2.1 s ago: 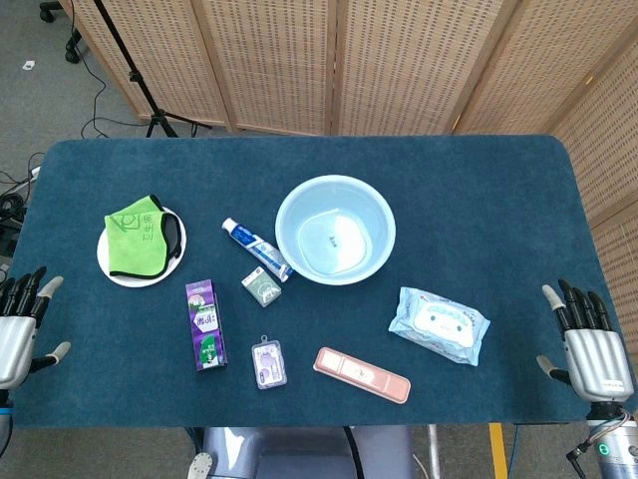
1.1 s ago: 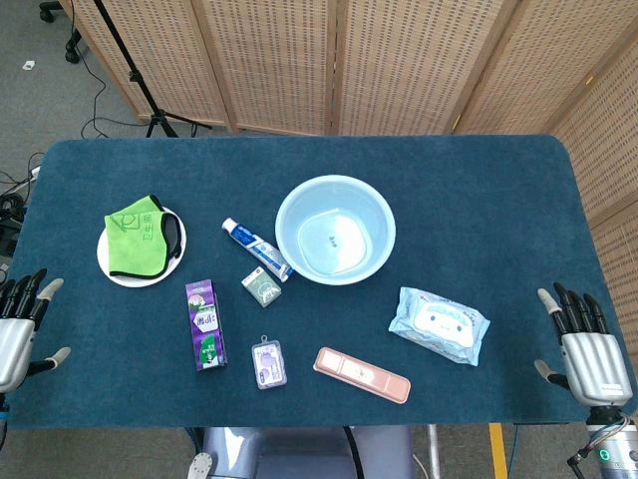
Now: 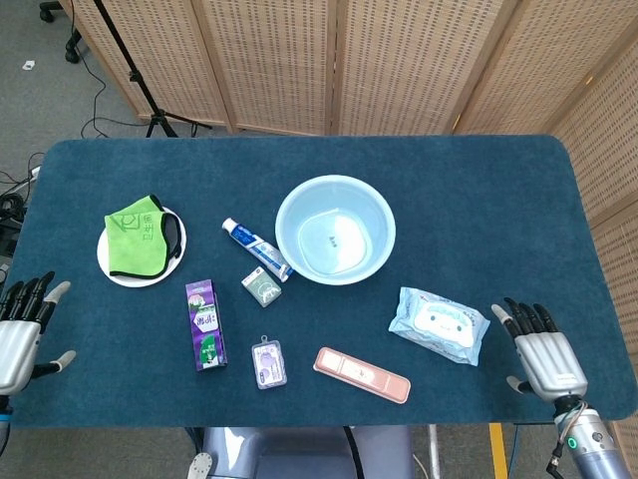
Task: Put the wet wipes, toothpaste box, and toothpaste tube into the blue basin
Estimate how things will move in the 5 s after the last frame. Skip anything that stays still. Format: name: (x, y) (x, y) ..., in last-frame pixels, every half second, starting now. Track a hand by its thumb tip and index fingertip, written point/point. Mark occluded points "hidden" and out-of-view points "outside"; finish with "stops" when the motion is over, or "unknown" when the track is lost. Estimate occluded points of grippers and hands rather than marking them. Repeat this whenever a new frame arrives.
light blue wet wipes pack: (440, 325) (440, 325) (440, 325) (440, 325) (441, 324) (444, 322) (441, 308) (430, 286) (404, 277) (373, 270) (360, 254)
left robot hand: (74, 353)/(69, 283) (78, 354)/(74, 284) (83, 358)/(82, 288) (88, 360)/(90, 291) (86, 358)/(86, 290) (87, 359)/(88, 290) (89, 361)/(92, 292) (93, 364)/(96, 295) (98, 368)/(103, 299) (103, 372)/(110, 303) (106, 374)/(115, 305)
right robot hand: (508, 378)/(493, 306) (474, 372)/(457, 302) (448, 363)/(440, 304) (442, 357)/(426, 294) (445, 352)/(433, 296) (448, 349)/(437, 294) (445, 336)/(434, 281) (435, 317)/(422, 261) (408, 307)/(395, 253) (376, 297)/(363, 249) (360, 281)/(347, 233)

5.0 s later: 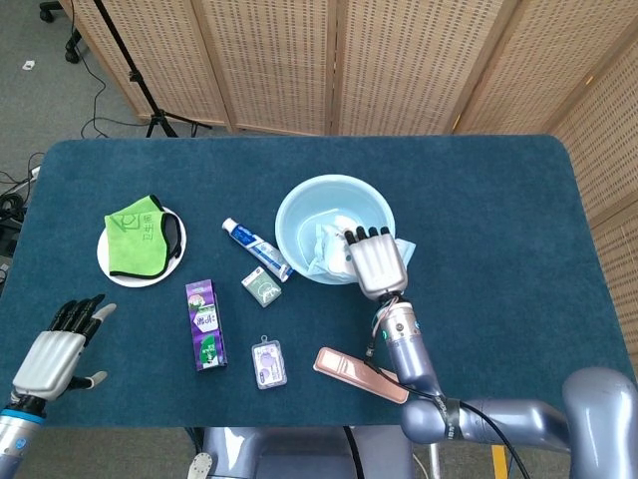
light blue wet wipes pack: (360, 254) (334, 254) (322, 251) (322, 242) (327, 241) stops
left robot hand: (106, 374)/(115, 305) (103, 370)/(111, 302) (102, 368)/(108, 300) (103, 369)/(109, 300) (105, 369)/(111, 301) (107, 372)/(115, 303) (109, 373)/(118, 305) (113, 374)/(123, 308) (117, 376)/(125, 309) (123, 370)/(139, 304) (139, 353)/(166, 291)
right robot hand: (360, 281)/(347, 233) (332, 281)/(318, 234) (317, 276)/(302, 227) (319, 266)/(303, 208) (335, 261)/(320, 200) (390, 277)/(369, 208) (432, 326)/(416, 260) (468, 352)/(460, 289) (493, 371)/(489, 306) (498, 369)/(495, 304) (501, 367)/(500, 302)

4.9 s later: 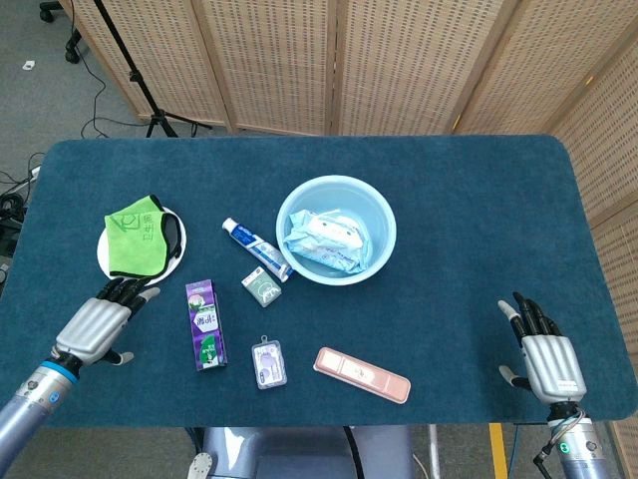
purple toothpaste box: (205, 325) (205, 325) (205, 325) (205, 325) (202, 327) (201, 321) (199, 305) (206, 284) (222, 268) (242, 246) (274, 225)
left robot hand: (133, 355)/(158, 290) (163, 345)/(196, 291) (188, 354)/(233, 302) (187, 361)/(232, 312) (189, 357)/(223, 320) (192, 346)/(221, 312) (191, 330)/(220, 291) (202, 303)/(231, 263) (215, 285)/(243, 243) (233, 264)/(260, 219) (265, 241)/(291, 197)
right robot hand: (501, 367)/(499, 302) (501, 366)/(501, 301) (507, 363)/(509, 298) (509, 362)/(512, 296) (509, 362)/(514, 296) (510, 361)/(515, 295) (512, 360)/(517, 295) (518, 357)/(526, 293) (522, 356)/(532, 292) (527, 354)/(538, 290) (533, 352)/(547, 289)

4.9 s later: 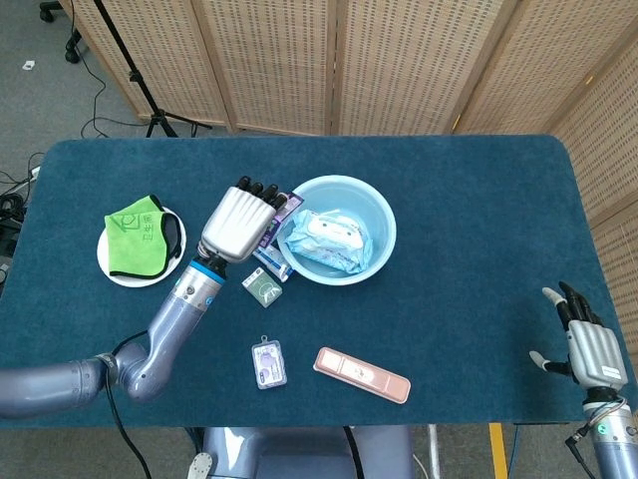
purple toothpaste box: (269, 227) (294, 217) (314, 214) (325, 218) (350, 220) (364, 220) stops
left robot hand: (259, 243)/(286, 200) (287, 232)/(311, 189) (308, 229)/(329, 186) (316, 231)/(339, 184) (308, 226)/(334, 171) (281, 230)/(305, 172) (238, 260)/(266, 205) (220, 299)/(254, 246) (218, 326)/(258, 270) (219, 320)/(253, 268) (233, 315)/(261, 268)
right robot hand: (531, 352)/(544, 289) (541, 352)/(557, 289) (547, 349)/(564, 288) (547, 348)/(564, 287) (545, 349)/(561, 288) (540, 351)/(555, 289) (534, 354)/(546, 290) (530, 355)/(542, 291) stops

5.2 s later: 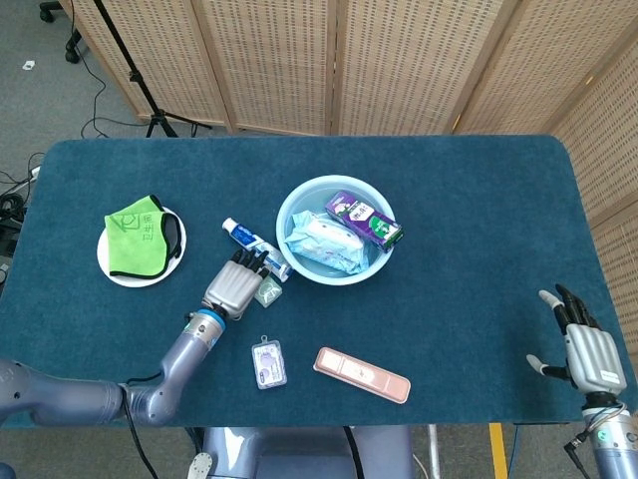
small green and white packet: (261, 286) (261, 286) (261, 286) (261, 286) (260, 288) (256, 291) (251, 271) (263, 247) (296, 245) (327, 255) (331, 263)
left robot hand: (242, 314)/(268, 270) (251, 312)/(277, 271) (254, 312)/(280, 271) (256, 311)/(281, 275) (254, 311)/(280, 280) (249, 308)/(272, 279) (242, 289)/(267, 257) (254, 264)/(275, 228) (287, 263)/(309, 226) (317, 271)/(340, 235) (322, 274)/(347, 235)
right robot hand: (528, 356)/(541, 292) (529, 355)/(542, 291) (530, 355)/(544, 290) (530, 355)/(544, 290) (529, 355)/(543, 290) (529, 355)/(543, 291) (528, 356)/(542, 291) (529, 355)/(543, 291) (533, 355)/(547, 290) (536, 353)/(552, 290) (538, 352)/(555, 288)

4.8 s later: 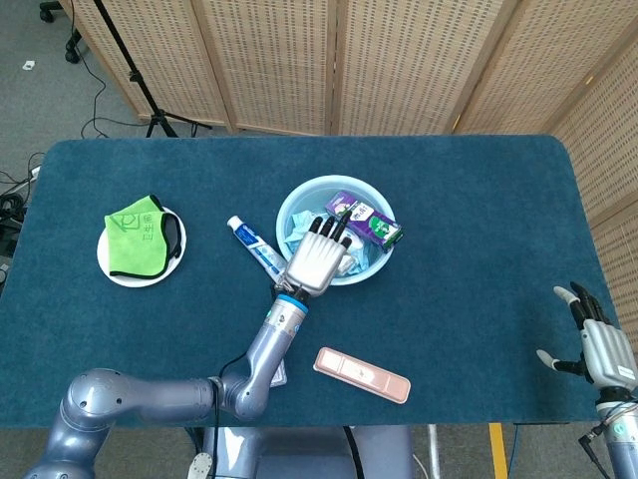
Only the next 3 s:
small green and white packet: (336, 260) (324, 266) stops
left robot hand: (325, 275)/(350, 239) (318, 272)/(342, 229) (273, 257)/(292, 201) (167, 290)/(183, 233) (112, 333)/(115, 272) (103, 341)/(102, 281) (103, 340)/(102, 279)
right robot hand: (538, 351)/(555, 288) (537, 352)/(554, 288) (532, 354)/(546, 290) (522, 359)/(531, 294) (517, 362)/(522, 296) (516, 361)/(519, 296) (509, 365)/(508, 301)

